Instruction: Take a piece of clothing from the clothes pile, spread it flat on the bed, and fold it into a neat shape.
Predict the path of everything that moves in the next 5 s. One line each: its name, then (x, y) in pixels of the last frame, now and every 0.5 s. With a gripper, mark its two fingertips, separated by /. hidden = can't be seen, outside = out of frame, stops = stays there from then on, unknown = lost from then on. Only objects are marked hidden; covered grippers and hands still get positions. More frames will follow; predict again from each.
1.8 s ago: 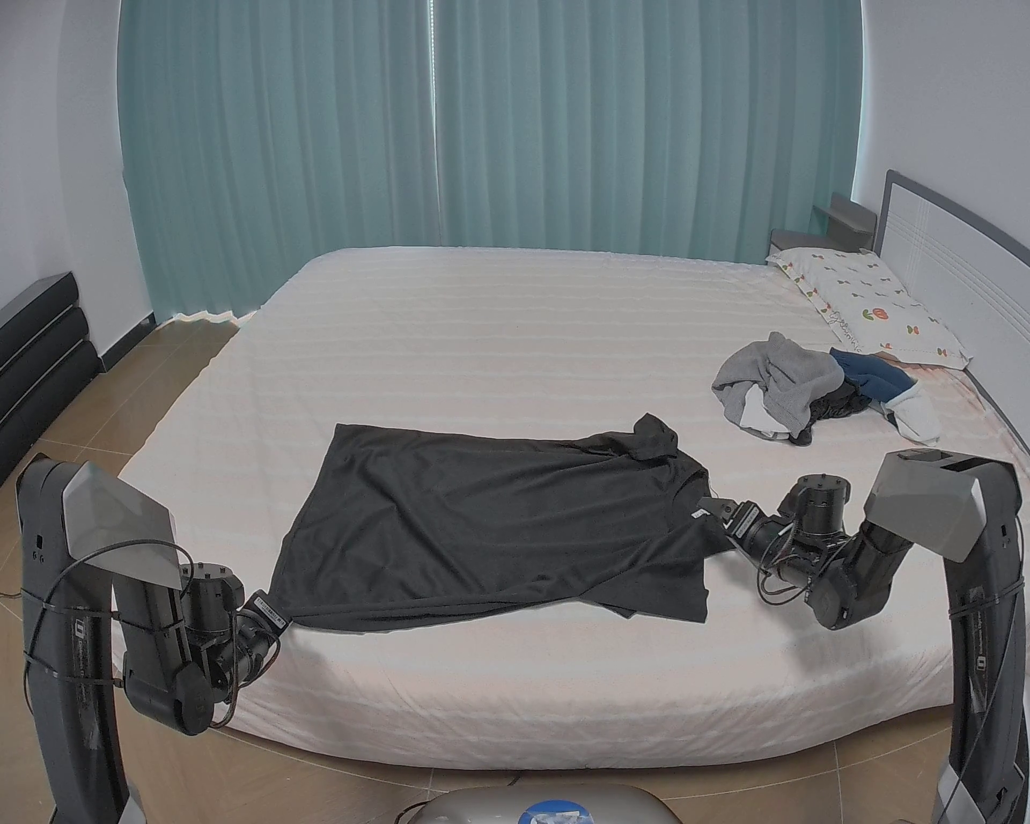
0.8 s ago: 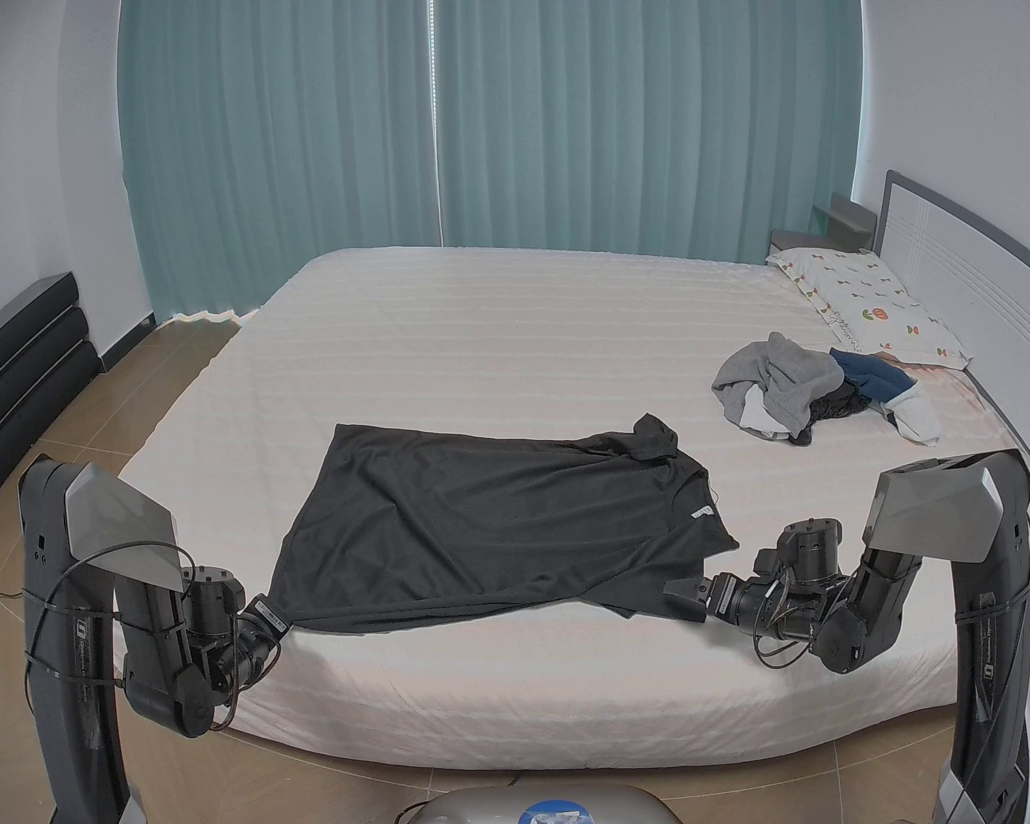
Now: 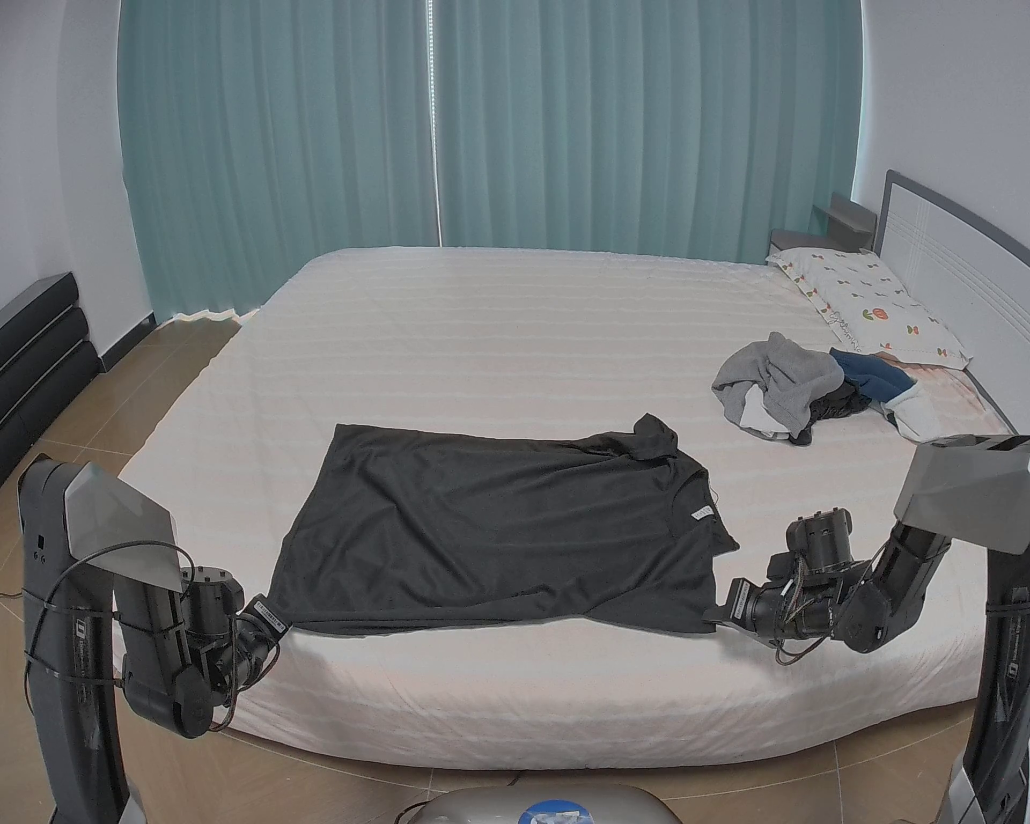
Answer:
black T-shirt: (500, 530) (510, 549) (524, 553) (536, 557) (536, 557) (536, 557) (532, 560) (527, 560) (524, 557) stops
robot's left gripper: (272, 619)/(275, 616) (260, 638)/(263, 637) (264, 660)/(267, 658) (285, 660)/(288, 659) (299, 650)/(307, 645) (288, 654)/(340, 623) (297, 653)/(301, 651) (276, 650)/(280, 647) (277, 646)/(280, 643) (282, 651)/(286, 648) (284, 651)/(288, 649)
robot's right gripper: (706, 609)/(708, 611) (755, 636)/(758, 637) (778, 671)/(781, 671) (748, 641)/(799, 655) (748, 618)/(796, 642) (746, 616)/(795, 640) (744, 618)/(793, 641) (727, 605)/(775, 630) (737, 587)/(739, 589) (731, 559)/(737, 563) (731, 552)/(770, 584)

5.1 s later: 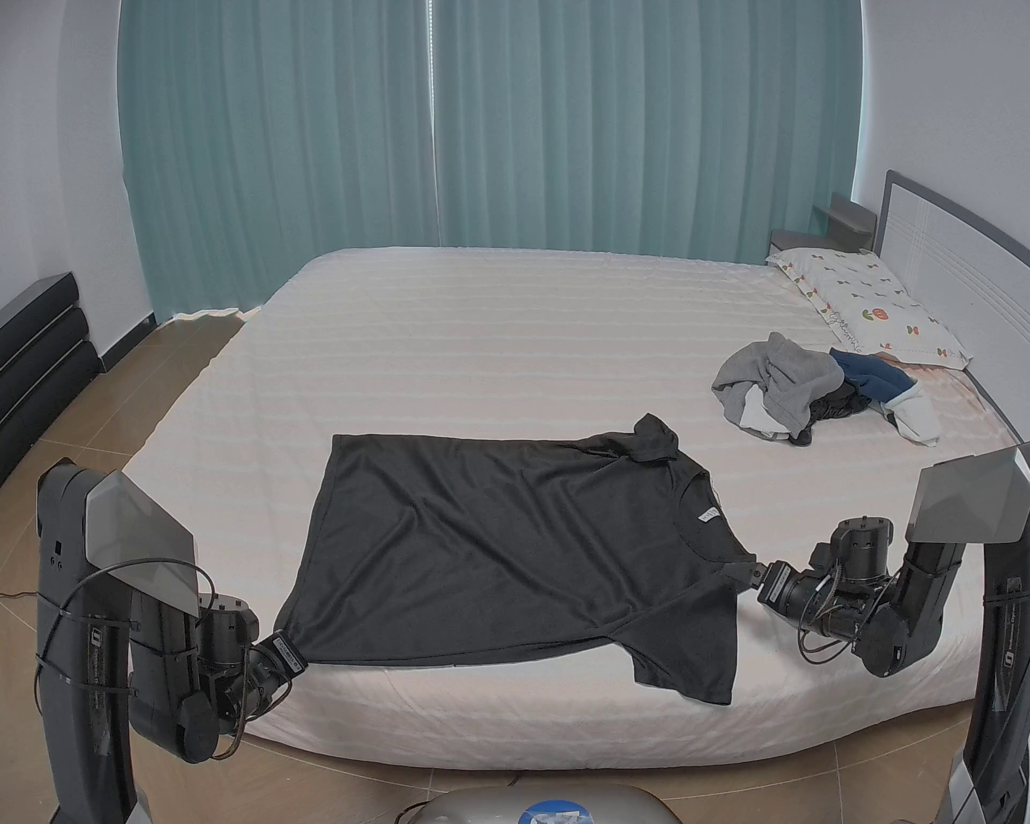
black T-shirt: (521, 554) (521, 554) (521, 554) (524, 558) (520, 566) (520, 572) (521, 575) (525, 576) (541, 581) (558, 587) (568, 611)
robot's left gripper: (284, 651)/(288, 649) (283, 651)/(287, 649) (283, 651)/(287, 649) (277, 655)/(280, 653) (262, 656)/(266, 654) (263, 679)/(267, 678) (243, 690)/(293, 676) (233, 658)/(291, 635) (232, 647)/(287, 619) (238, 646)/(291, 616) (241, 644)/(294, 613)
robot's right gripper: (729, 561)/(770, 592) (701, 609)/(748, 631) (711, 630)/(723, 635) (751, 653)/(754, 654) (759, 677)/(762, 678) (756, 698)/(759, 698) (734, 676)/(776, 677) (727, 639)/(777, 652) (720, 612)/(766, 634) (718, 605)/(764, 630) (716, 594)/(759, 623)

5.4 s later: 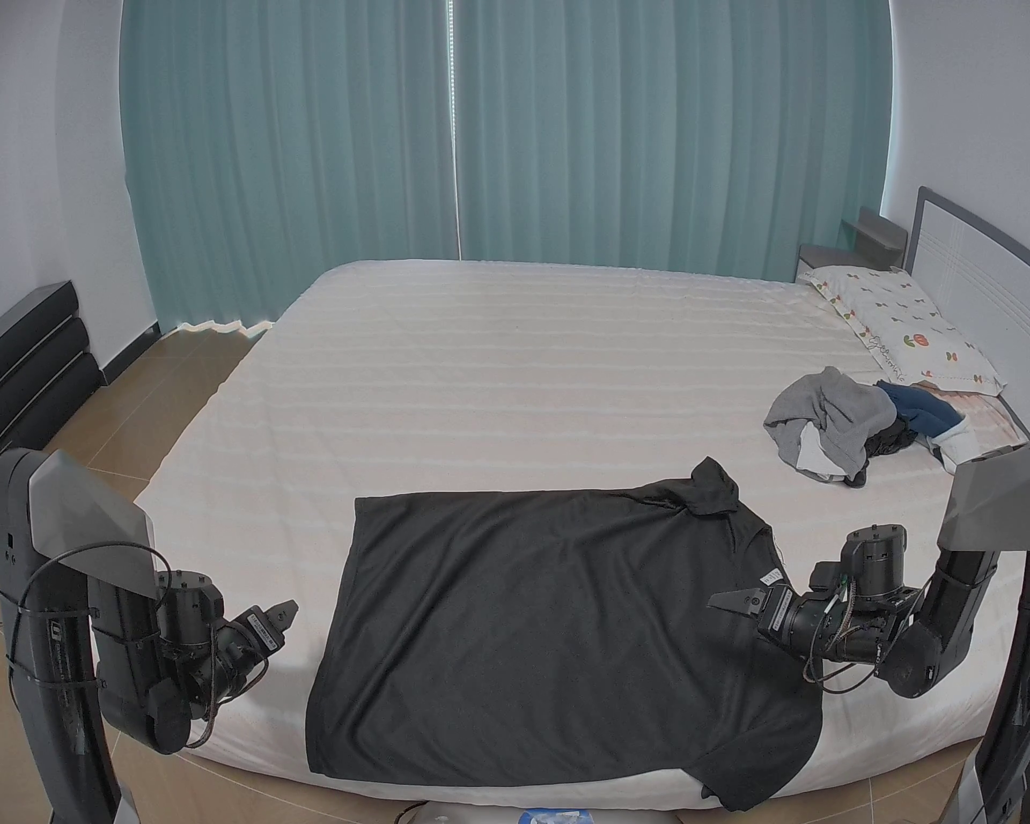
robot's left gripper: (242, 641)/(293, 607) (267, 563)/(317, 526) (318, 483)/(363, 444) (350, 509)/(392, 470) (351, 513)/(394, 476) (366, 496)/(374, 490) (352, 462)/(355, 460) (343, 460)/(345, 458) (336, 477)/(355, 459) (315, 507)/(353, 464) (325, 518)/(358, 471)
robot's right gripper: (714, 593)/(756, 625) (707, 583)/(743, 624) (706, 580)/(738, 623) (703, 586)/(735, 629) (703, 586)/(735, 629) (703, 586)/(735, 630) (703, 586)/(734, 629) (703, 586)/(734, 629) (703, 585)/(734, 629) (693, 558)/(731, 603) (667, 461)/(716, 505)

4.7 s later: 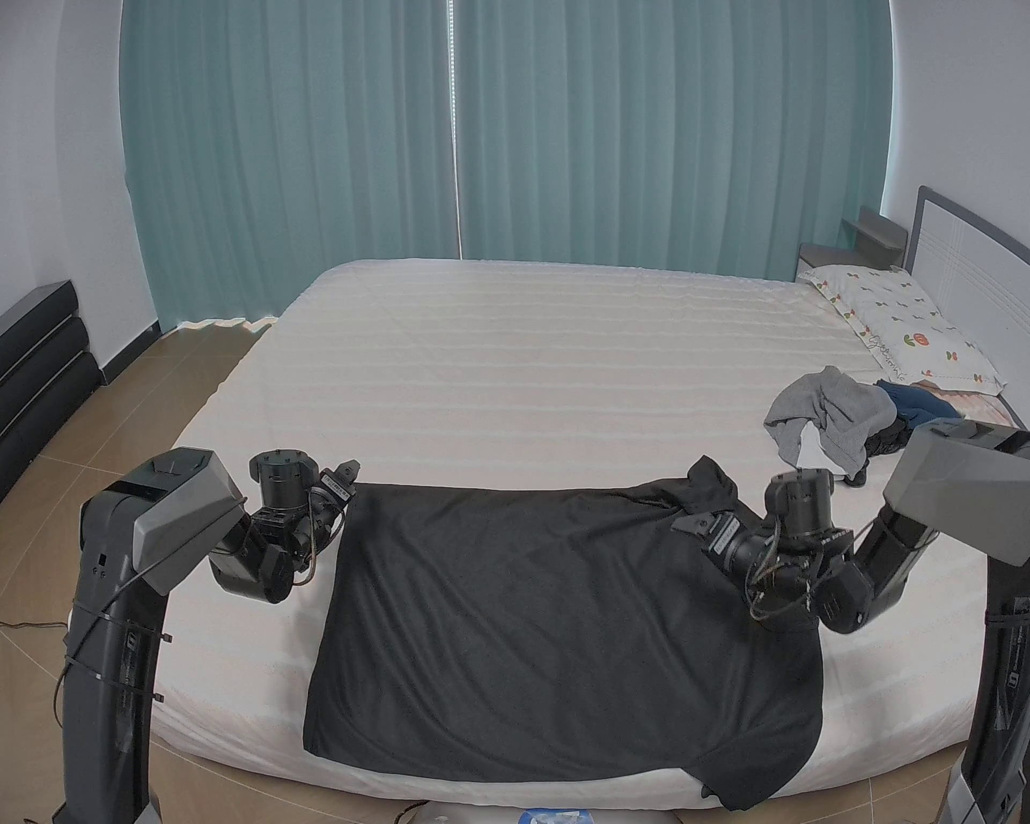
robot's right gripper: (680, 520)/(723, 566) (669, 454)/(717, 495) (671, 472)/(716, 510) (669, 446)/(709, 486) (678, 385)/(715, 424) (683, 432)/(724, 467) (711, 439)/(754, 472) (716, 464)/(755, 489) (746, 467)/(749, 468) (740, 465)/(747, 470) (727, 442)/(769, 471)

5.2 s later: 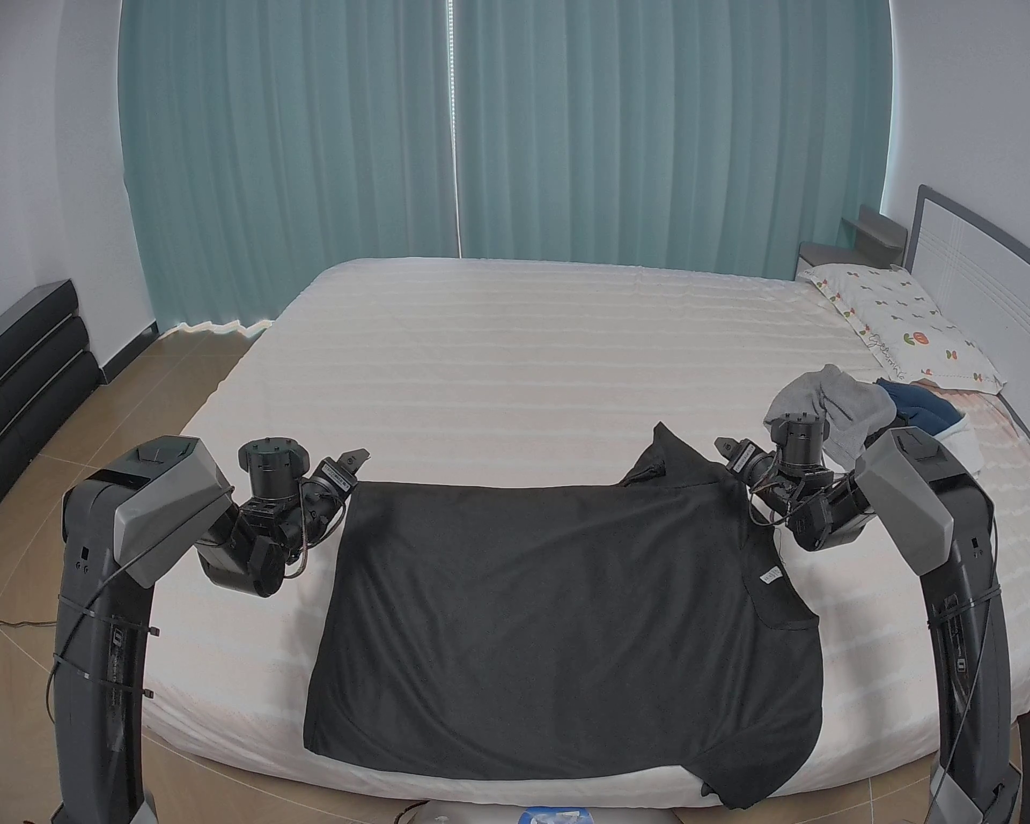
black T-shirt: (570, 628) (569, 614) (569, 601) (568, 587) (566, 575) (556, 573) (547, 577) stops
robot's left gripper: (332, 502)/(366, 457) (331, 516)/(365, 470) (330, 517)/(367, 468) (306, 604)/(348, 555) (305, 646)/(346, 598) (306, 656)/(351, 612) (277, 669)/(334, 649) (277, 673)/(336, 661) (289, 684)/(347, 679) (292, 677)/(349, 672) (310, 682)/(314, 681)
robot's right gripper: (723, 437)/(765, 469) (731, 452)/(774, 487) (766, 520)/(809, 556) (772, 552)/(812, 588) (761, 575)/(794, 615) (755, 589)/(788, 627) stops

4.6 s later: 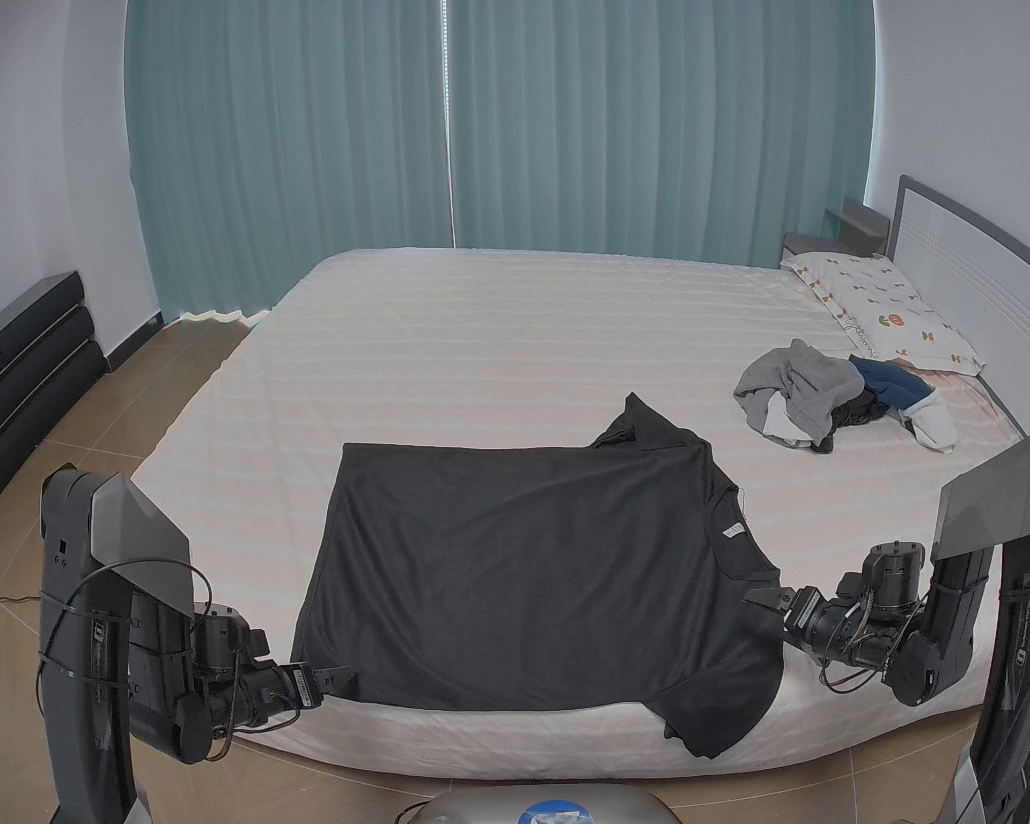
robot's left gripper: (292, 677)/(350, 671) (307, 685)/(311, 684) (297, 689)/(300, 688) (299, 684)/(302, 683) (300, 671)/(303, 669) (297, 641)/(300, 639) stops
robot's right gripper: (750, 589)/(783, 627) (750, 590)/(783, 627) (753, 598)/(788, 633) (759, 607)/(796, 639) (761, 601)/(783, 619) (774, 580)/(776, 582) (762, 561)/(767, 564) (754, 567)/(790, 590) (732, 647)/(773, 651) (726, 662)/(767, 663) (760, 662)/(762, 662)

